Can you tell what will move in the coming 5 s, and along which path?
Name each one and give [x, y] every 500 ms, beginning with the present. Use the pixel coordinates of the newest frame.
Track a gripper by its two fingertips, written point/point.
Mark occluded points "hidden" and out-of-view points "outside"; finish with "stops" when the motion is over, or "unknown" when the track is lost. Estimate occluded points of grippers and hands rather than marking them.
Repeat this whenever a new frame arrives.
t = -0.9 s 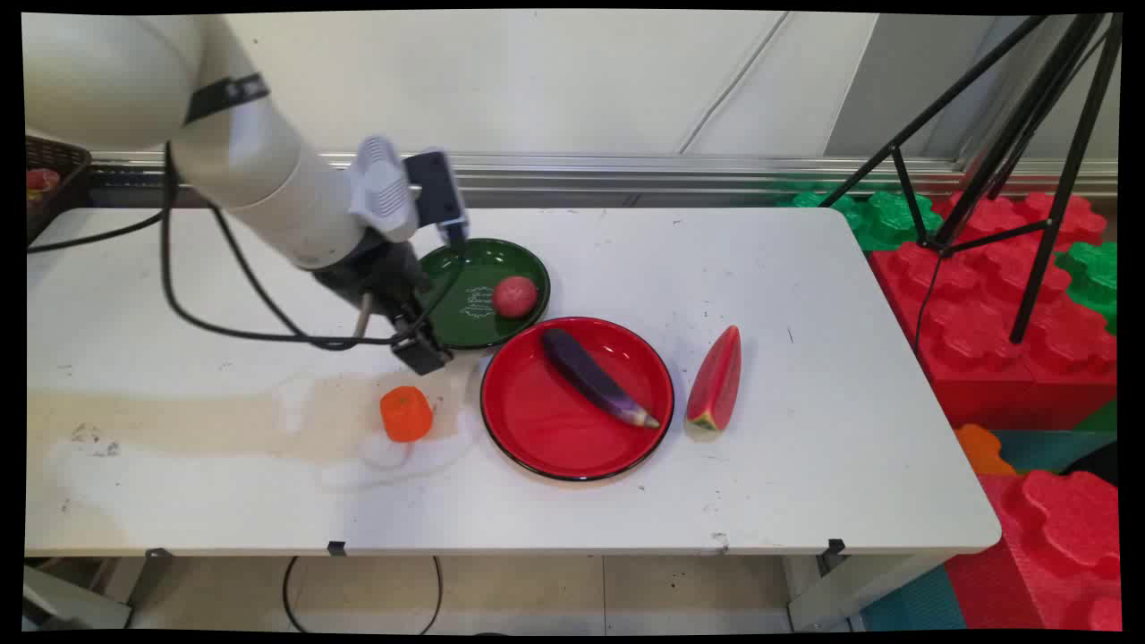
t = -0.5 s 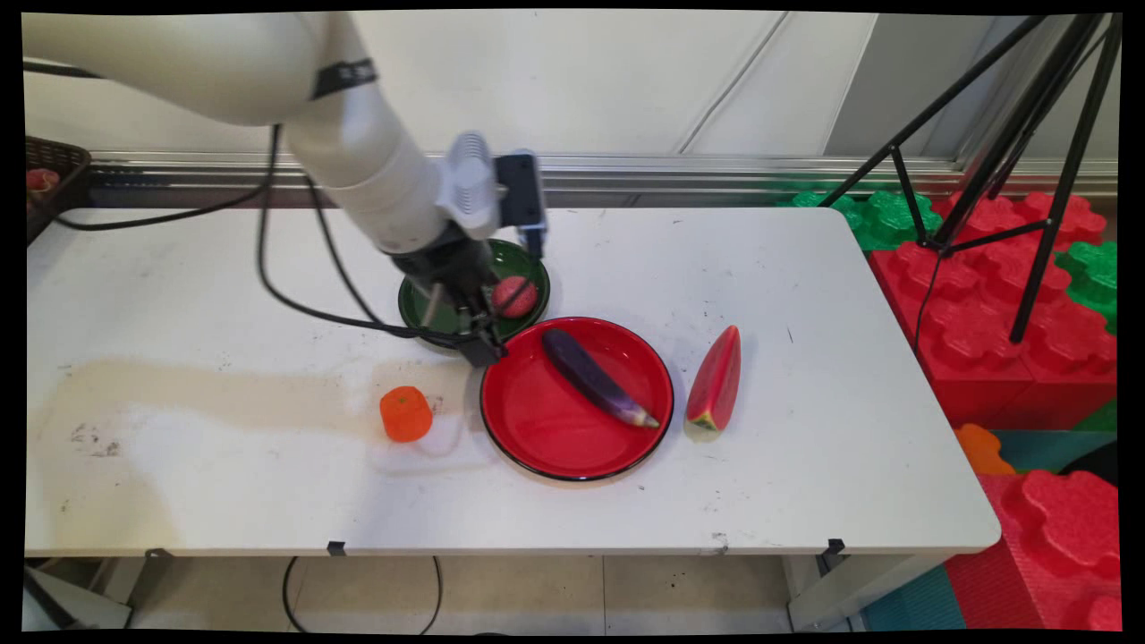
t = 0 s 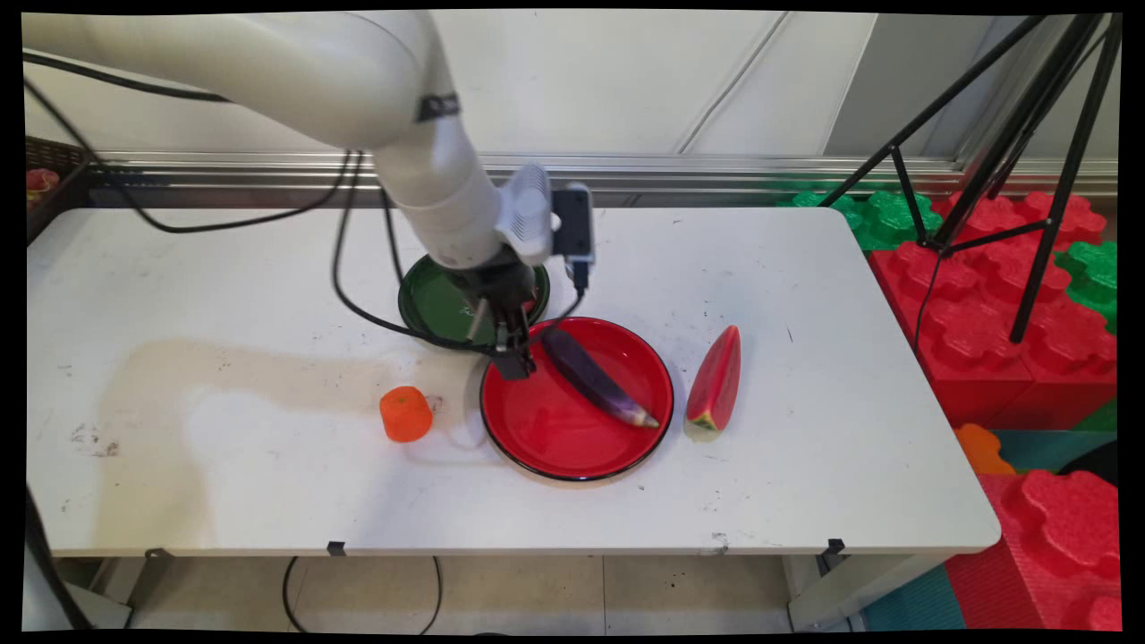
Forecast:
purple eggplant: [594, 379] [594, 379] [594, 379] [594, 379] [589, 372] [583, 357] [576, 322] [544, 286] [463, 282] [381, 279] [324, 299]
robot gripper: [515, 377]/[528, 358] [547, 393]/[560, 359] [567, 404]/[589, 361] [576, 409]/[601, 365] [581, 395]/[596, 365] [576, 379]/[590, 349] [570, 352]/[580, 319] [547, 313]/[555, 282] [478, 305]/[472, 275] [409, 298]/[389, 267] [360, 312]/[333, 284]

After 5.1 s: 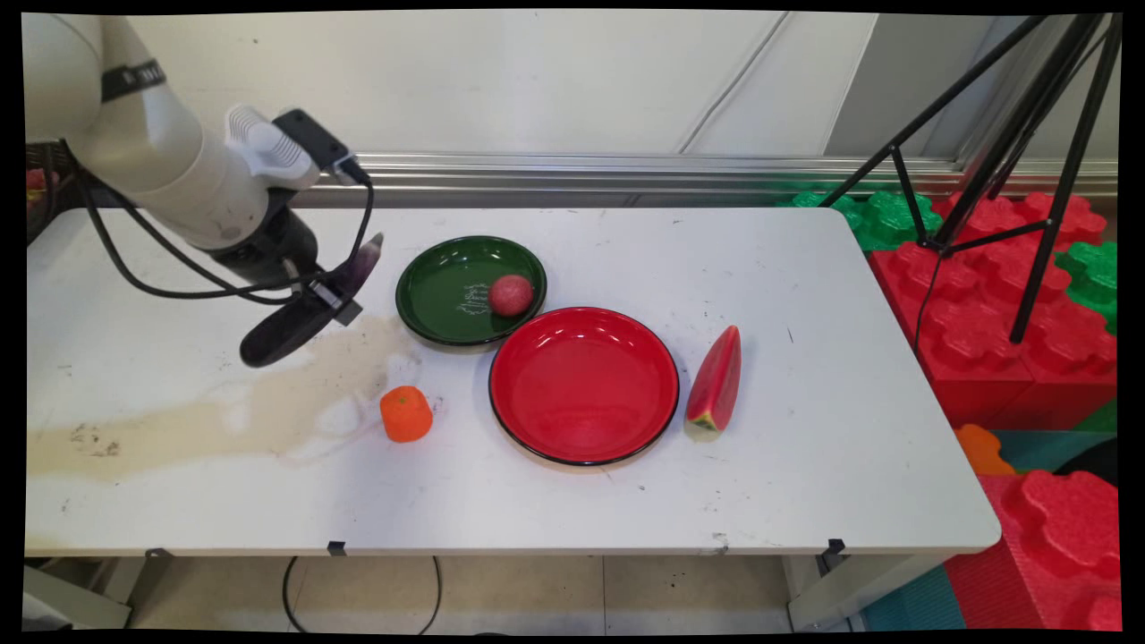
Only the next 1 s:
purple eggplant: [311, 308] [307, 330] [315, 347]
robot gripper: [349, 318]/[322, 292] [346, 335]/[319, 310] [354, 347]/[326, 324]

